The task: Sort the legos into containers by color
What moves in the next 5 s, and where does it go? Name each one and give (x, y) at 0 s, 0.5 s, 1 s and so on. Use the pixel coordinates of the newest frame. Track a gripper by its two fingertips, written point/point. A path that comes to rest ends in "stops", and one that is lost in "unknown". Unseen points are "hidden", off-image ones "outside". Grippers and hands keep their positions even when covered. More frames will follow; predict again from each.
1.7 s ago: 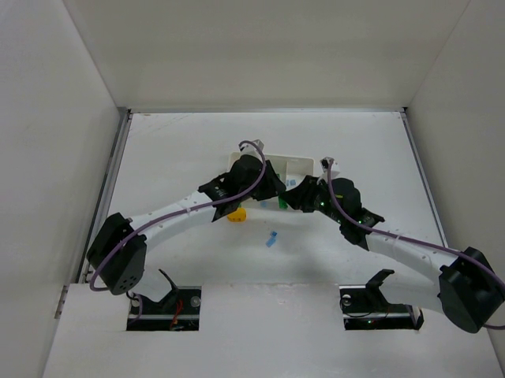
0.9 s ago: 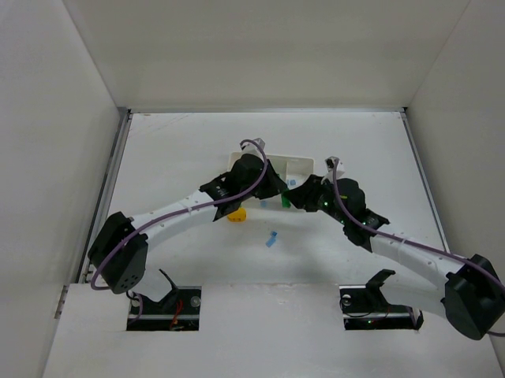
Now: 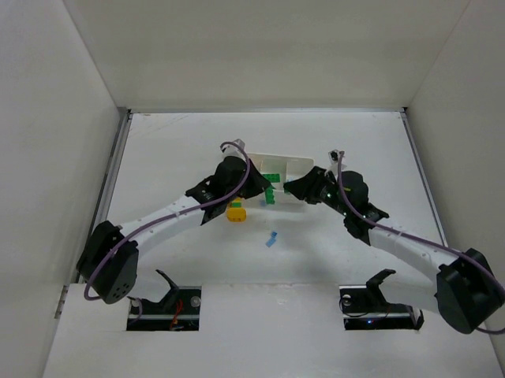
long green brick: (270, 195) (265, 187) (264, 180) (276, 178) (281, 177) stops
small blue brick: (286, 191) (295, 189) (301, 188) hidden (301, 188) stops
long yellow brick: (231, 200) (231, 200) (231, 200) (231, 200) (231, 200) hidden hidden (240, 220) (241, 229) (242, 235) (245, 230)
square green brick: (236, 205) (236, 205) (236, 205) (236, 205) (236, 205) hidden hidden hidden (249, 239) (249, 239) (251, 233)
robot's left gripper: (265, 183)/(268, 182) (253, 170)/(256, 169) (258, 167)/(261, 166) (266, 161)/(276, 159) (241, 164)/(256, 160) (206, 198)/(220, 191) (197, 207)/(210, 199) (202, 209)/(215, 199) (228, 220)/(239, 212) (243, 230)/(251, 224) (242, 230)/(251, 223)
robot's right gripper: (284, 184)/(290, 185) (271, 165)/(280, 167) (281, 162)/(290, 164) (292, 183)/(304, 184) (249, 224)/(268, 216) (230, 218)/(252, 210) (225, 213)/(247, 206) (239, 225)/(255, 216) (245, 248)/(257, 234) (245, 249)/(256, 235) (247, 244)/(259, 230)

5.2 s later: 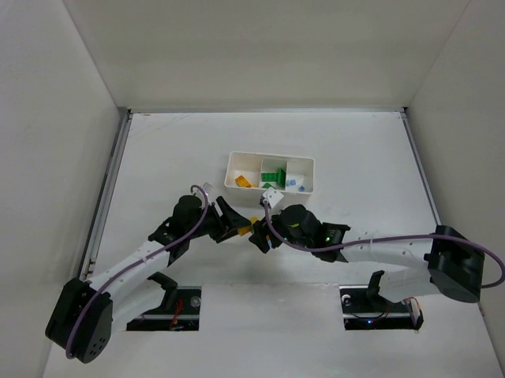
long yellow brick: (248, 225) (249, 224) (251, 212) (254, 209) (249, 193) (248, 177) (247, 174) stops
square green brick: (253, 228) (254, 228) (256, 217) (259, 215) (262, 217) (268, 214) (269, 213) (268, 215) (265, 222) (264, 224) (261, 220)
robot's left gripper: (240, 230)/(249, 222) (244, 229)/(250, 221) (245, 223)/(249, 216) (248, 219)/(252, 214) (240, 201)/(244, 196) (241, 182)/(246, 177) (240, 179)/(250, 170) (240, 215)/(247, 206) (248, 214)/(253, 205) (259, 223)/(264, 216) (264, 220)/(267, 216)
robot's right gripper: (249, 238)/(261, 225) (250, 235)/(263, 223) (249, 227)/(262, 215) (252, 226)/(266, 215) (254, 227)/(268, 216) (261, 221)/(275, 212) (264, 216)/(278, 208) (259, 226)/(270, 213) (260, 235)/(269, 221) stops

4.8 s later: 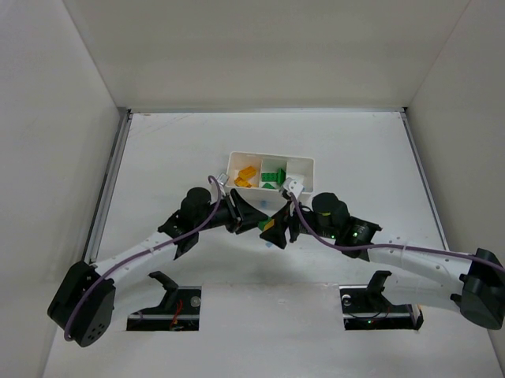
square green brick: (264, 224) (256, 212) (235, 195) (223, 193) (221, 195) (244, 185) hidden hidden (268, 176) (268, 176) hidden
rounded yellow brick: (269, 226) (269, 223) (265, 210) (252, 184) (249, 179) (249, 179) (249, 179) hidden hidden (249, 179) (249, 179)
robot's left gripper: (262, 221)/(266, 216) (261, 215)/(264, 211) (235, 195)/(237, 190) (218, 191)/(220, 186) (217, 194)/(220, 189) (238, 184)/(243, 180) (264, 167)/(272, 165) (266, 169)/(278, 169) (255, 200)/(262, 200) (259, 206)/(266, 206) (262, 203)/(266, 203)
robot's right gripper: (260, 234)/(268, 220) (259, 231)/(268, 216) (259, 224)/(270, 211) (236, 174)/(251, 167) (235, 165)/(255, 158) (279, 160)/(281, 160) (304, 186)/(307, 186) (296, 202)/(303, 201) (294, 205)/(296, 205) (297, 207)/(299, 207) (298, 208)/(300, 208)

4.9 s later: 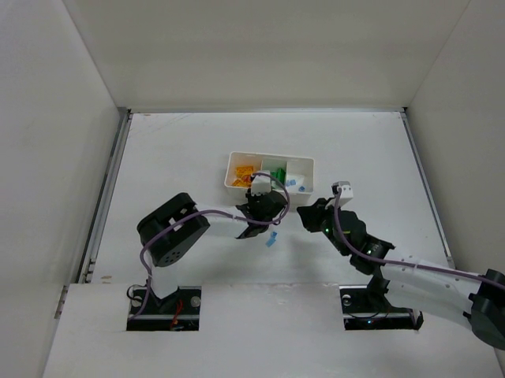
small blue brick: (274, 234) hidden hidden hidden hidden hidden hidden hidden hidden hidden (293, 180)
robot's left gripper: (261, 203)/(267, 203) (264, 203)/(268, 203) (252, 188)/(257, 187) (238, 198)/(242, 197) (234, 200)/(238, 199) (233, 198)/(237, 197) (245, 191)/(249, 191) (267, 181)/(271, 180) (294, 173)/(301, 173) (275, 171)/(288, 170) (235, 187)/(247, 185)
robot's right gripper: (298, 207)/(300, 207) (296, 216)/(302, 216) (270, 234)/(280, 232) (269, 236)/(277, 234) (266, 232)/(272, 231) (270, 226)/(273, 226) (297, 175)/(301, 175) (300, 169)/(309, 170) (315, 200)/(322, 201) (285, 233)/(290, 232) (264, 249)/(275, 247)

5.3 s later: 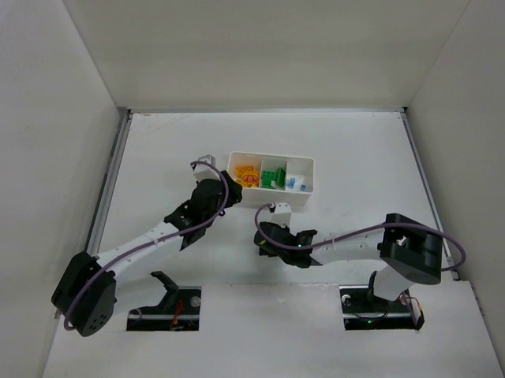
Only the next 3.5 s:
robot's left gripper: (229, 188)/(240, 185) (228, 188)/(238, 185) (228, 188)/(239, 186) (227, 188)/(237, 185) (220, 186)/(230, 183) (211, 191)/(227, 184) (196, 202)/(220, 190) (192, 206)/(216, 193)
robot's right gripper: (260, 243)/(271, 242) (258, 246)/(270, 244) (261, 239)/(273, 239) (260, 234)/(264, 233) (262, 232)/(265, 232) (286, 183)/(289, 183) (298, 173)/(306, 174) (315, 172)/(317, 172)

